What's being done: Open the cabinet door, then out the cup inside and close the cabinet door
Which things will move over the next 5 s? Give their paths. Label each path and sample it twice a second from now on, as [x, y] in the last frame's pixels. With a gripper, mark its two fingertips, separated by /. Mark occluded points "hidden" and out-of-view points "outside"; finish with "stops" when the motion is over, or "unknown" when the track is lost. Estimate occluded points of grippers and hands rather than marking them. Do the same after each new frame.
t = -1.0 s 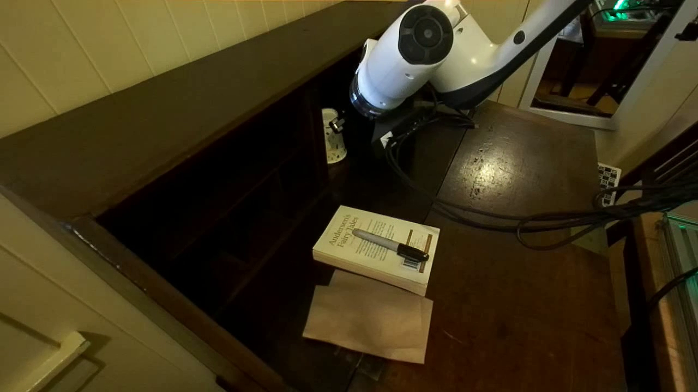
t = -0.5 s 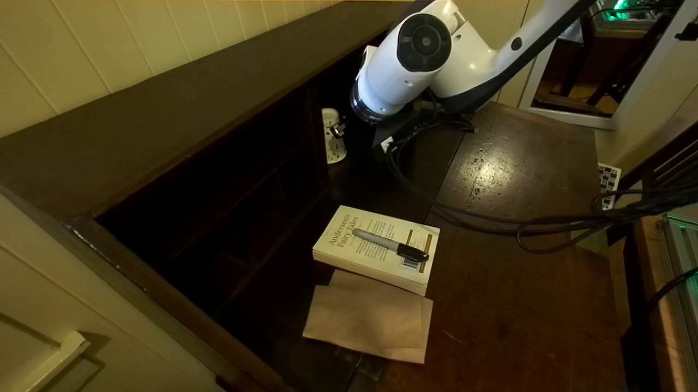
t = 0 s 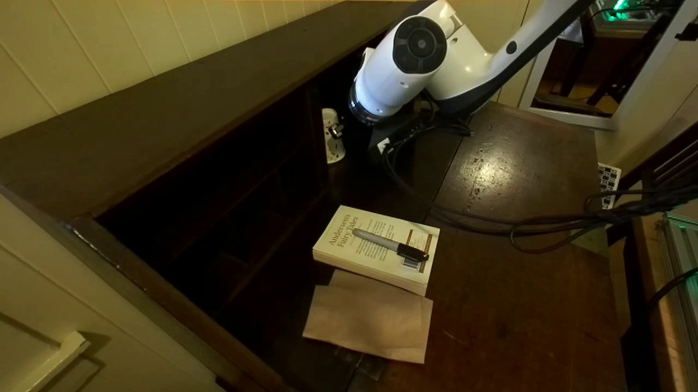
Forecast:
gripper: [344, 131]/[344, 131] [344, 130]/[344, 130] [349, 131]/[348, 131] [372, 123]/[366, 127] [408, 114]/[393, 127] [441, 83]/[414, 105] [454, 70]/[430, 90] [459, 49]/[440, 71] [459, 47]/[440, 69] [453, 43]/[436, 65] [441, 45]/[428, 65]

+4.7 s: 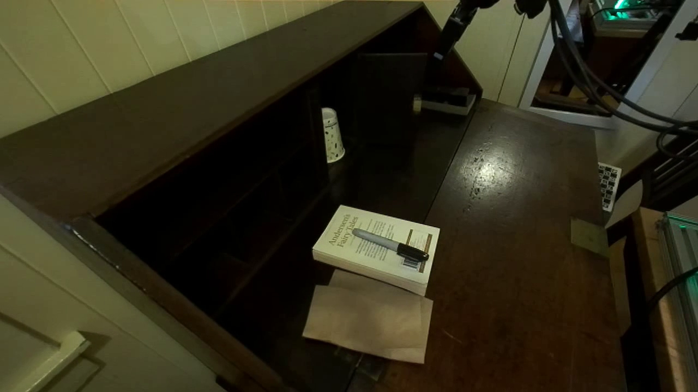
dark wooden cabinet door: [388, 100] [388, 100] [388, 101] [382, 106] [366, 112] [357, 113] [354, 113] [351, 112] stops
gripper: [449, 44]/[435, 66] [434, 45]/[421, 63] [417, 55]/[404, 72] [397, 61]/[387, 78] [375, 74]/[370, 93] [364, 81]/[359, 100] [355, 90]/[346, 109] [348, 92]/[335, 110] [363, 101]/[354, 120] [390, 85]/[386, 106] [428, 67]/[424, 92]

